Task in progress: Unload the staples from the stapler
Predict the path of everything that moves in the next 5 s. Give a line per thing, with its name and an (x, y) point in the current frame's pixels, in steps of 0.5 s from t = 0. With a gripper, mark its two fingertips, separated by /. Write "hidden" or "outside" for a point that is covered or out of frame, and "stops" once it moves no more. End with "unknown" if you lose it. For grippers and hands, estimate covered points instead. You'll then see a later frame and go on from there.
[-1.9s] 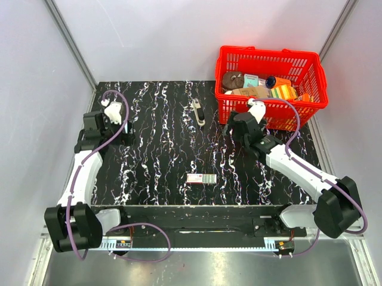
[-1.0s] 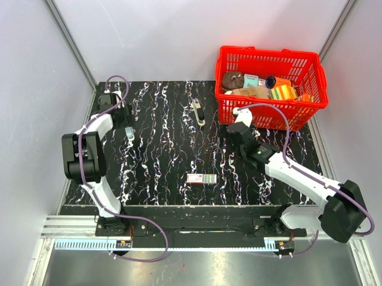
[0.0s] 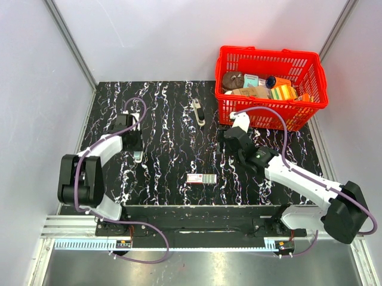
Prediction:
light blue stapler: (138, 151) (145, 153) (150, 155) (151, 155) (151, 155) hidden (151, 145) (148, 140) (146, 137) (148, 139) (149, 143)
left gripper: (133, 151)/(143, 151) (140, 153)/(150, 153) (140, 148)/(149, 146) (127, 144)/(134, 139) (113, 145)/(120, 141) (113, 147)/(120, 142) (127, 156)/(136, 151) (139, 159)/(148, 155) (141, 158)/(149, 154) (138, 157)/(146, 153) (137, 156)/(143, 150)
right gripper: (219, 150)/(229, 155) (214, 161)/(224, 166) (192, 163)/(203, 166) (163, 160)/(174, 159) (147, 163)/(157, 158) (150, 161)/(158, 158) (150, 152)/(158, 150) (150, 149)/(155, 143) (151, 149)/(154, 139) (152, 154)/(155, 144) (154, 158)/(158, 149)

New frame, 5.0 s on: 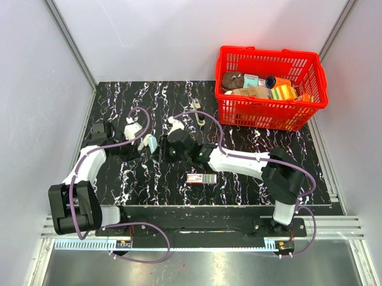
beige and black stapler: (198, 112) (198, 112) (198, 112) (198, 112) (198, 112) (198, 112) (198, 112) (198, 112) (198, 112) (197, 112) (191, 124)
left gripper: (137, 156)/(143, 150) (140, 153)/(146, 147) (140, 152)/(145, 147) (136, 155)/(143, 150) (119, 152)/(129, 146) (117, 150)/(126, 143) (121, 149)/(130, 142) (130, 150)/(139, 143) (135, 151)/(144, 144) (135, 152)/(144, 145) (139, 154)/(149, 147)
right gripper: (155, 159)/(158, 149) (156, 162)/(159, 153) (156, 163)/(159, 153) (152, 158)/(157, 152) (152, 149)/(160, 147) (146, 150)/(155, 147) (155, 141)/(168, 139) (175, 123)/(189, 123) (184, 117)/(200, 117) (192, 117)/(202, 116) (187, 129)/(197, 127)

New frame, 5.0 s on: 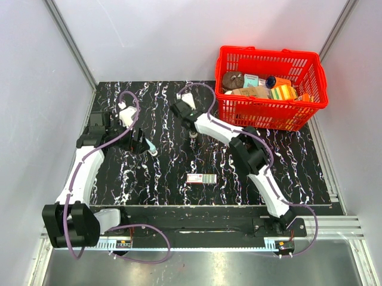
beige and black stapler: (191, 125) (184, 142) (183, 141) (185, 148) (184, 149) (183, 149) (183, 148) (184, 147) (183, 143) (182, 139) (183, 135)
left gripper: (140, 154)/(149, 147) (152, 161)/(161, 155) (159, 160)/(169, 156) (157, 154)/(167, 149) (150, 155)/(160, 151) (148, 156)/(157, 152) (150, 158)/(160, 153) (158, 162)/(167, 157) (170, 162)/(179, 158) (172, 158)/(182, 156) (171, 155)/(180, 153)
right gripper: (187, 129)/(196, 127) (180, 146)/(189, 146) (179, 144)/(188, 144) (181, 153)/(190, 152) (177, 155)/(191, 154) (177, 152)/(191, 151) (177, 149)/(190, 149) (180, 147)/(189, 147) stops

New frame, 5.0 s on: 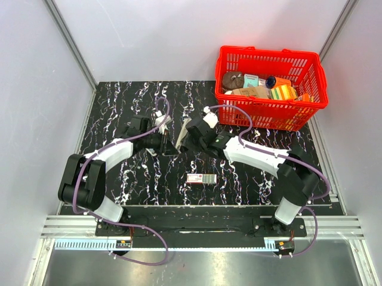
beige and black stapler: (183, 135) (182, 135) (182, 135) (189, 146) (197, 165) (202, 145) (203, 140) stops
red and white staple box: (201, 178) (201, 178) (201, 178) (201, 178) (211, 192) stops
left gripper: (171, 155)/(180, 153) (166, 154)/(174, 151) (167, 145)/(172, 141) (162, 137)/(167, 132) (161, 136)/(167, 132) (156, 137)/(163, 133) (154, 151)/(161, 147) (154, 161)/(161, 157) (154, 165)/(161, 161) stops
right gripper: (181, 147)/(187, 148) (181, 151)/(187, 153) (186, 157)/(192, 158) (196, 168)/(202, 168) (198, 170)/(205, 169) (199, 149)/(208, 148) (199, 147)/(209, 146) (198, 160)/(209, 159) (196, 180)/(208, 178) (196, 186)/(209, 182) (197, 180)/(211, 178)

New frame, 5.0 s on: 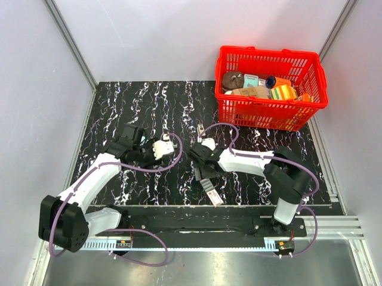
red and white staple box: (211, 192) (211, 194) (211, 194) (211, 194) (207, 191) (200, 186) (200, 184) stops
left gripper: (152, 165)/(161, 161) (152, 164)/(161, 161) (150, 164)/(159, 160) (149, 164)/(159, 160) (149, 164)/(159, 160) (149, 164)/(159, 160) (150, 163)/(160, 159) (153, 156)/(161, 152) (170, 148)/(181, 142) (173, 148)/(185, 141) (173, 152)/(182, 148)
right gripper: (198, 180)/(211, 178) (212, 179)/(226, 180) (212, 181)/(227, 192) (205, 192)/(218, 201) (201, 189)/(210, 198) (194, 184)/(199, 196) (191, 181)/(196, 193) (197, 176)/(200, 187) (208, 171)/(215, 172) (211, 173)/(219, 173) (211, 174)/(219, 174)

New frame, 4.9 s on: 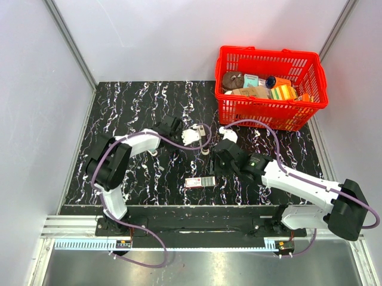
left gripper: (173, 152)/(181, 148) (174, 153)/(183, 148) (169, 155)/(180, 149) (159, 168)/(171, 165) (156, 173)/(168, 172) (158, 167)/(167, 166) (158, 165)/(166, 163) (158, 166)/(166, 163) (158, 165)/(166, 162) stops

